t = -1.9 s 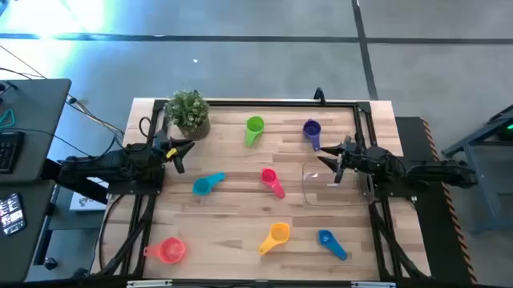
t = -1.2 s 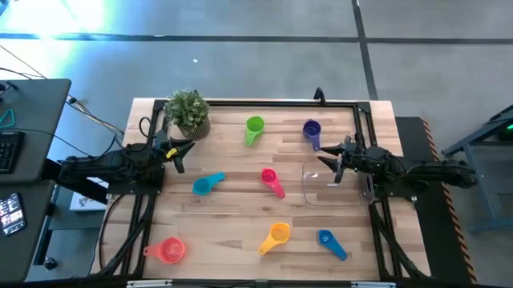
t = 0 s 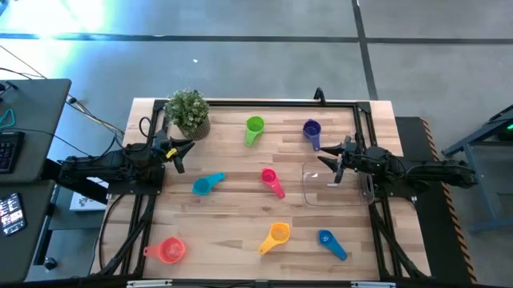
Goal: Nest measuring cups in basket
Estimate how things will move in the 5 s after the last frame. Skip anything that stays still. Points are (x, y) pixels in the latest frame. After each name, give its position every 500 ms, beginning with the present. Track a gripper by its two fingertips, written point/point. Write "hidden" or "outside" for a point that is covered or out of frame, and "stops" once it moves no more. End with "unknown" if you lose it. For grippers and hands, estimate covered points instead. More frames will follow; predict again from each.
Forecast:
robot's left gripper: (193, 141)/(194, 143) (193, 141)/(194, 143) (193, 140)/(194, 143) (193, 140)/(194, 142) (192, 136)/(193, 138) (193, 148)/(195, 150) (185, 184)/(186, 187) (170, 206)/(171, 209) (161, 219)/(162, 222) (157, 230)/(159, 235) (158, 234)/(162, 240)

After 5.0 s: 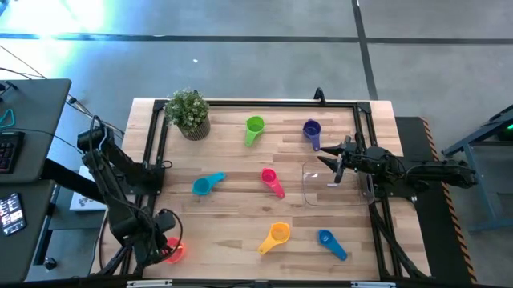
red measuring cup: (167, 250) (167, 250) (167, 250) (167, 250) (173, 247) (185, 237) (200, 224) (213, 215) (220, 215) (223, 216) (226, 216)
robot's left gripper: (158, 234)/(162, 240) (163, 238)/(166, 244) (167, 237)/(170, 243) (169, 241)/(169, 242) (174, 239)/(174, 239) (189, 227)/(189, 227) (204, 213)/(204, 213) (214, 203)/(214, 203) (223, 205)/(223, 205) (225, 205)/(225, 206) (226, 204)/(228, 207)

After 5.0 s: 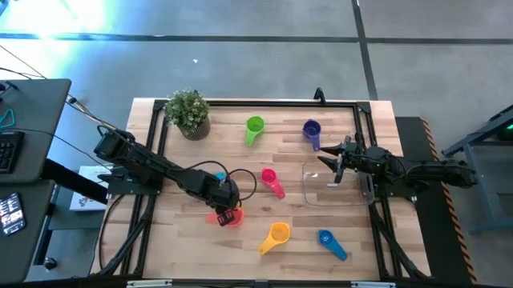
robot's left gripper: (226, 204)/(228, 207) (230, 196)/(232, 202) (244, 179)/(246, 185) (256, 149)/(260, 154) (251, 120)/(256, 123) (248, 109)/(252, 112) (247, 114)/(252, 117) (246, 117)/(250, 120) stops

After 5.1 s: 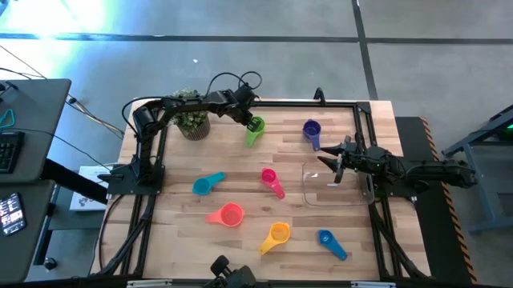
green measuring cup: (255, 130) (252, 132) (248, 142) (238, 166) (226, 192) (218, 213) (223, 215) stops
robot's left gripper: (248, 120)/(248, 120) (247, 120)/(247, 120) (244, 130)/(244, 130) (233, 156)/(233, 156) (223, 180)/(223, 180) (218, 198)/(218, 198) (228, 201)/(228, 201) (231, 201)/(231, 201) (231, 205)/(231, 205) (232, 204)/(232, 206) (232, 199)/(233, 206)

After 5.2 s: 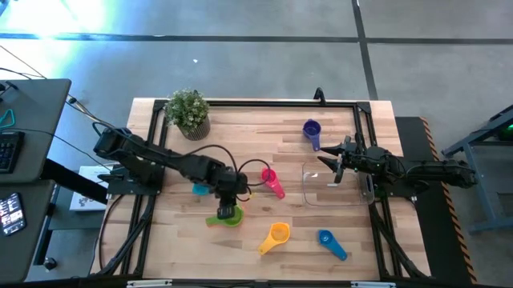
robot's left gripper: (235, 197)/(235, 204) (234, 200)/(234, 206) (237, 200)/(238, 205) (234, 197)/(235, 202) (231, 181)/(231, 187) (230, 154)/(233, 158) (230, 145)/(234, 149) (229, 141)/(233, 143) (229, 139)/(233, 142) (228, 137)/(232, 141) (222, 140)/(225, 144)
robot's right gripper: (317, 157)/(320, 149) (317, 157)/(320, 149) (317, 157)/(320, 149) (317, 157)/(320, 149) (317, 157)/(320, 149) (317, 157)/(320, 149) (318, 152)/(320, 147) (327, 138)/(327, 134) (349, 117)/(350, 112) (335, 118)/(342, 114) (326, 122)/(334, 121)

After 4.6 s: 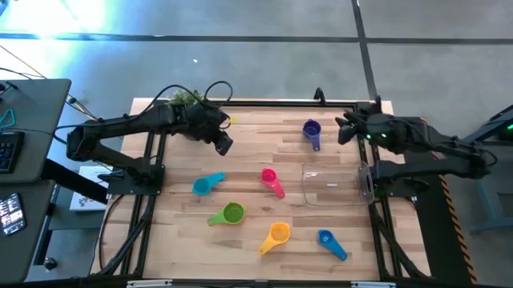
purple measuring cup: (312, 134) (312, 134) (312, 134) (312, 134) (311, 133) (306, 129) (301, 125) (285, 133) (271, 150) (266, 175) (259, 185)
robot's left gripper: (228, 137)/(232, 141) (220, 140)/(223, 144) (217, 137)/(219, 142) (216, 138)/(219, 142) (216, 137)/(219, 142) (213, 139)/(215, 144) (201, 147)/(202, 152) (196, 154)/(196, 160) (195, 163)/(195, 169) (194, 175)/(194, 181) (197, 181)/(198, 187)
robot's right gripper: (334, 119)/(341, 115) (324, 122)/(332, 121) (320, 122)/(329, 121) (315, 127)/(323, 126) (316, 129)/(319, 128) (315, 128)/(316, 128) (309, 120)/(309, 120) (287, 126)/(287, 126) (275, 143)/(275, 143) (269, 167)/(269, 167) (257, 184)/(257, 184)

